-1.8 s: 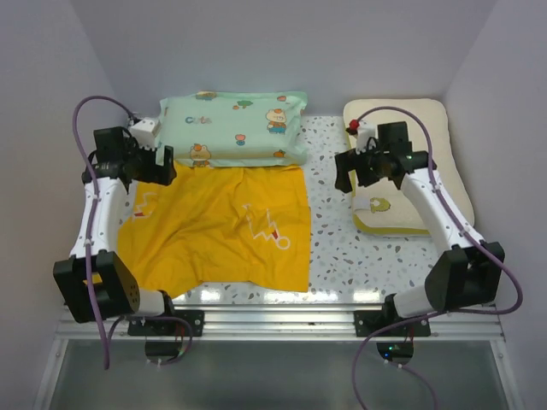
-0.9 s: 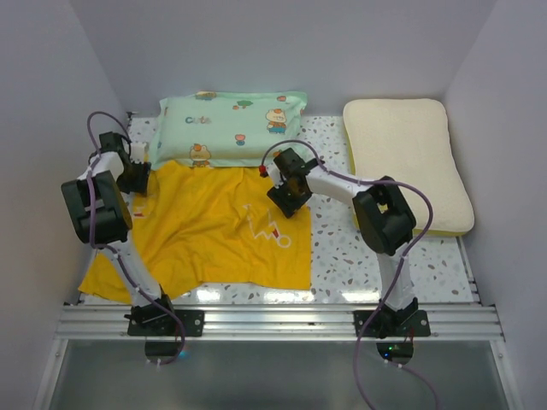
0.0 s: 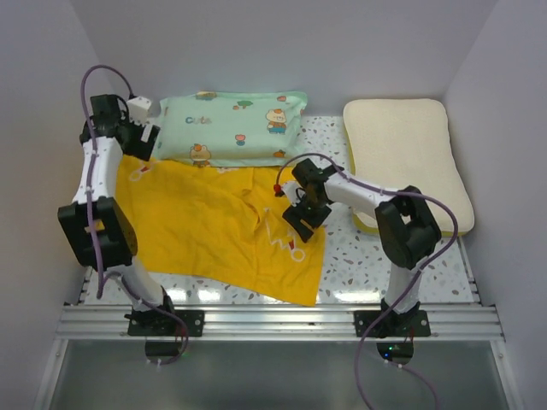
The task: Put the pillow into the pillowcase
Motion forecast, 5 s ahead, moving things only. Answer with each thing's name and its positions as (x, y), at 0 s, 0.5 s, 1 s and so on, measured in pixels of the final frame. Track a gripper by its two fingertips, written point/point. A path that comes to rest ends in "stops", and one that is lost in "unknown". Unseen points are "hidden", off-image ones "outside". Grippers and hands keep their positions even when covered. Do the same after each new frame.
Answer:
yellow pillowcase: (211, 221) (211, 221) (211, 225) (208, 230) stops
robot's left gripper: (122, 142)/(150, 153) (170, 198)/(190, 207) (131, 229)/(148, 240) (170, 178)/(192, 196) (228, 194)/(249, 207) (220, 201)/(220, 201) (230, 205)/(230, 205) (234, 206)/(234, 206) (228, 201)/(233, 203) (205, 209)/(230, 218) (210, 208)/(237, 215)
robot's right gripper: (304, 240)/(316, 226) (291, 225)/(301, 216) (289, 221)/(299, 213) (283, 216)/(292, 210) (286, 218)/(290, 216) (289, 216)/(289, 216) (263, 208)/(272, 205) (240, 217)/(249, 217) (228, 212)/(236, 213) (226, 210)/(226, 210) (223, 206)/(223, 206)

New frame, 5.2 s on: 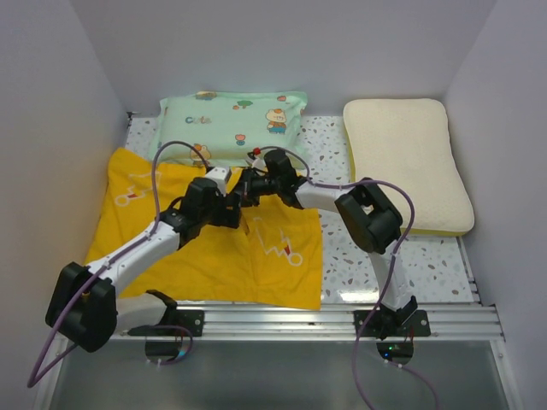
cream foam pillow: (406, 167) (406, 167) (406, 167) (406, 167) (396, 170) (373, 175) (373, 175) (370, 170) (360, 165) (330, 191) (314, 209)
robot's left gripper: (213, 209)/(240, 215) (216, 212)/(226, 213) (222, 213)/(222, 213) (223, 214)/(223, 214) (224, 214)/(224, 214) (226, 212)/(226, 212) stops
robot's right gripper: (222, 205)/(222, 205) (219, 204)/(219, 204) (277, 166)/(297, 162) (397, 177)/(424, 168) (378, 203)/(394, 205) (368, 154)/(389, 140) (365, 178)/(379, 166) (380, 164)/(381, 164) (377, 155)/(377, 155) (342, 180)/(343, 180) (328, 193)/(329, 193)

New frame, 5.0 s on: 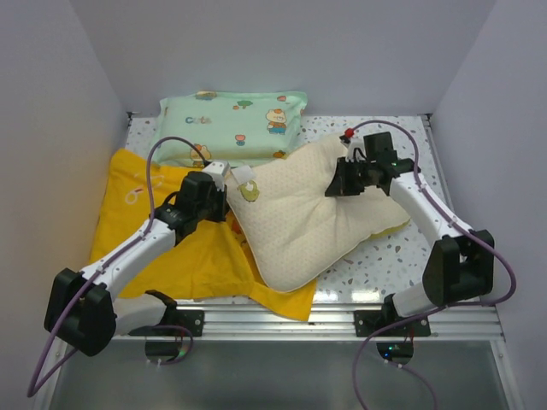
cream foam pillow: (314, 209) (318, 208) (320, 206) (320, 205) (320, 202) (314, 205) (305, 199) (299, 202) (303, 207) (312, 222) (317, 227)
robot's left gripper: (228, 208)/(228, 208) (227, 208)/(227, 208) (231, 212)/(231, 212) (228, 211)/(228, 211) (229, 213)/(229, 213) (230, 205)/(230, 205) (232, 205)/(232, 205) (241, 219)/(241, 219) (248, 218)/(248, 218) (231, 196)/(247, 207) (234, 172)/(251, 181)
robot's right gripper: (327, 193)/(328, 193) (327, 194)/(347, 182) (314, 208)/(305, 180) (303, 235)/(285, 213) (293, 221)/(292, 221) (288, 224)/(287, 223) (267, 197)/(267, 196) (261, 207)/(261, 206) (259, 204)/(260, 203) (261, 222)/(263, 220) (291, 197)/(301, 188)

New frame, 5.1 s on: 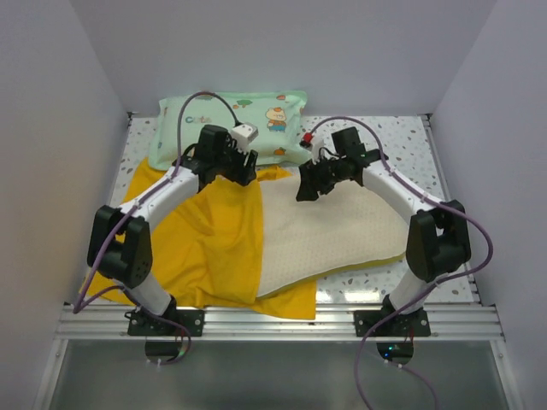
yellow pillowcase: (203, 242) (203, 242) (202, 241) (197, 233) (198, 234) (198, 231) (197, 213) stops
cream foam pillow: (318, 227) (318, 227) (318, 227) (314, 226) (311, 226) (309, 224) (301, 210) (301, 210) (301, 211) (301, 214) (298, 216)
robot's left gripper: (241, 168)/(255, 177) (263, 169)/(273, 178) (289, 181)/(289, 181) (308, 164)/(315, 170) (213, 145)/(229, 160) (200, 202)/(212, 220) (213, 226)/(221, 244) (218, 241)/(224, 259) (229, 253)/(229, 253) (252, 236)/(252, 236) (242, 218)/(243, 247)
robot's right gripper: (298, 198)/(307, 191) (340, 192)/(361, 186) (342, 199)/(347, 197) (341, 201)/(343, 201) (300, 217)/(311, 193) (263, 262)/(271, 239) (253, 231)/(268, 217) (258, 236)/(272, 222) (260, 241)/(263, 238) (249, 225)/(250, 225) (246, 209)/(246, 209)

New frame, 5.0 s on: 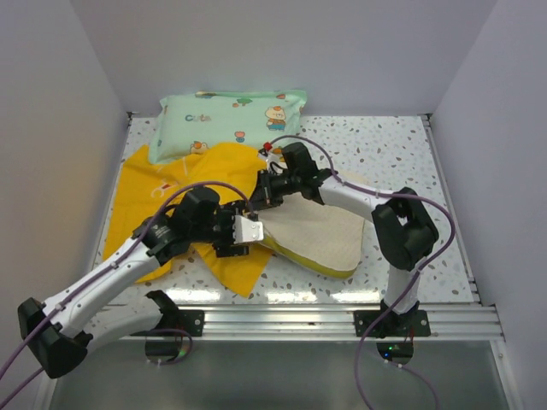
yellow pillowcase: (195, 210) (193, 212) (193, 213) (192, 214) (193, 222) (194, 223) (194, 223) (194, 223) (195, 224) (204, 216) (210, 211)
cream foam pillow: (298, 216) (298, 216) (297, 217) (294, 219) (294, 224) (297, 225) stops
robot's left gripper: (244, 218)/(245, 246) (226, 254)/(206, 276) (235, 261)/(235, 261) (300, 273)/(300, 273) (299, 216)/(300, 245) (228, 159)/(246, 177) (243, 160)/(261, 173) (262, 164)/(275, 173) (274, 167)/(274, 167) (300, 163)/(300, 163) (305, 160)/(305, 160)
robot's right gripper: (245, 209)/(246, 209) (247, 208)/(248, 208) (247, 212)/(247, 212) (237, 214)/(237, 214) (244, 232)/(245, 232) (275, 194)/(293, 184) (290, 189)/(303, 181) (292, 186)/(292, 186) (290, 191)/(291, 190) (284, 175)/(284, 175) (282, 173)/(282, 173)

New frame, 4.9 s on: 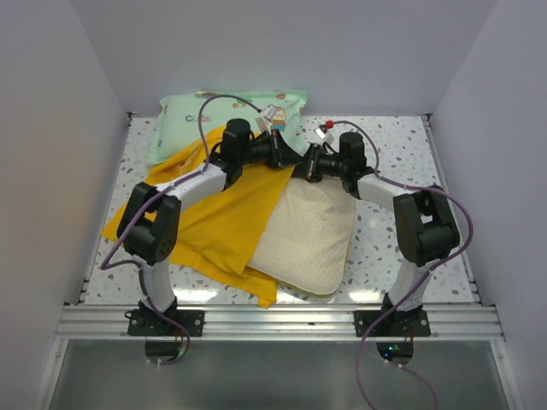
yellow pillowcase: (209, 212) (214, 208) (216, 206) (216, 206) (216, 206) (216, 205) (214, 208) (202, 231) (206, 243) (210, 243) (211, 243)
cream foam pillow: (294, 228) (293, 232) (296, 236) (297, 236) (297, 235) (298, 232) (297, 228) (294, 215) (305, 248) (308, 254) (309, 259)
robot's left gripper: (304, 160)/(304, 160) (297, 166)/(305, 167) (211, 161)/(234, 177) (189, 184)/(211, 196) (204, 238)/(209, 269) (239, 272)/(226, 294) (248, 274)/(248, 274) (302, 284)/(302, 284) (298, 227)/(296, 253) (264, 154)/(278, 171) (287, 170)/(303, 186)
robot's right gripper: (282, 174)/(283, 174) (292, 179)/(292, 179) (295, 190)/(313, 182) (269, 279)/(276, 254) (269, 256)/(269, 256) (266, 251)/(266, 251) (264, 250)/(264, 250) (250, 229)/(250, 229) (270, 267)/(276, 263) (307, 190)/(322, 181) (309, 212)/(324, 205)

